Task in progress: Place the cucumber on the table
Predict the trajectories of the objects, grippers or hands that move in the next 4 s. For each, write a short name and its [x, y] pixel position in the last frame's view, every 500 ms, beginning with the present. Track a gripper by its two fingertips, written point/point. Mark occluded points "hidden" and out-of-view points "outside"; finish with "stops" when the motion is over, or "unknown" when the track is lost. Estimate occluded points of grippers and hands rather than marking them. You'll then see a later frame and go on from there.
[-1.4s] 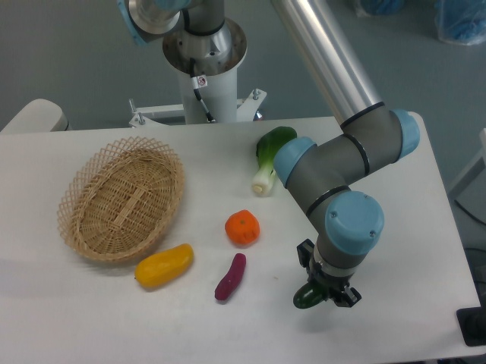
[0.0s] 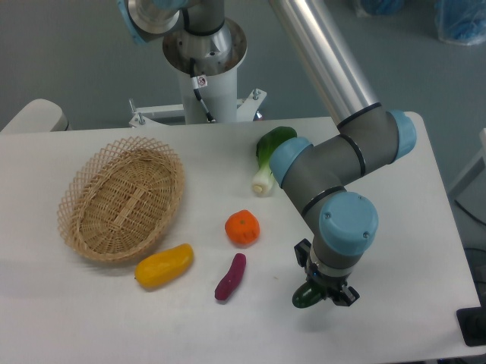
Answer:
green cucumber: [323, 280] [307, 258] [295, 257] [292, 263] [292, 270] stops
gripper: [323, 292]/[315, 284] [305, 266]/[298, 258] [293, 269]/[285, 263] [291, 273]/[282, 267] [296, 286]/[282, 276] [310, 295]/[275, 270] [316, 290]/[285, 259] [347, 299]/[315, 265] [365, 306]/[335, 269]

